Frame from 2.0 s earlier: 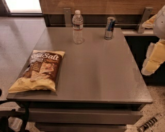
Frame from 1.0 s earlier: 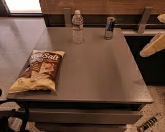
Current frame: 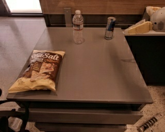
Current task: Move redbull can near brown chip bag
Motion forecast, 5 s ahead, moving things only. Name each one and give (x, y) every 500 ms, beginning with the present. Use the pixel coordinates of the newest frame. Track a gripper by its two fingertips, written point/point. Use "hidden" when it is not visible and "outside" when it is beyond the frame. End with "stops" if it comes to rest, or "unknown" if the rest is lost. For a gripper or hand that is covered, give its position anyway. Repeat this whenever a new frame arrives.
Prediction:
robot gripper: (125, 32)/(147, 8) (123, 32)/(144, 10) (120, 31)/(140, 12) (117, 30)/(136, 14) (114, 30)/(132, 15) (110, 30)/(127, 17) (107, 31)/(123, 19) (105, 32)/(120, 21) (103, 31)/(116, 22) (104, 29)/(111, 24) (104, 28)/(108, 24)

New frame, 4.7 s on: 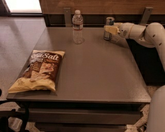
red bull can: (109, 29) (108, 29) (108, 29) (111, 24) (115, 20) (112, 23) (110, 26) (103, 30) (98, 33) (93, 37) (85, 45)
robot gripper: (104, 28)/(109, 24) (104, 28)/(108, 24) (103, 28)/(108, 24) (107, 23)/(111, 19) (110, 19)/(114, 15) (107, 23)/(111, 18) (104, 26)/(109, 20) (98, 31)/(102, 24) (92, 35)/(97, 27) (87, 39)/(92, 31) (79, 47)/(84, 39)

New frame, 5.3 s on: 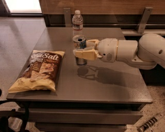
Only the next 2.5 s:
red bull can: (80, 51) (75, 58) (72, 62) (71, 64) stops
robot gripper: (74, 53)/(78, 44) (68, 61)/(72, 52) (65, 65)/(70, 56) (64, 66)/(68, 58) (64, 65)/(69, 57) (62, 76)/(75, 51)

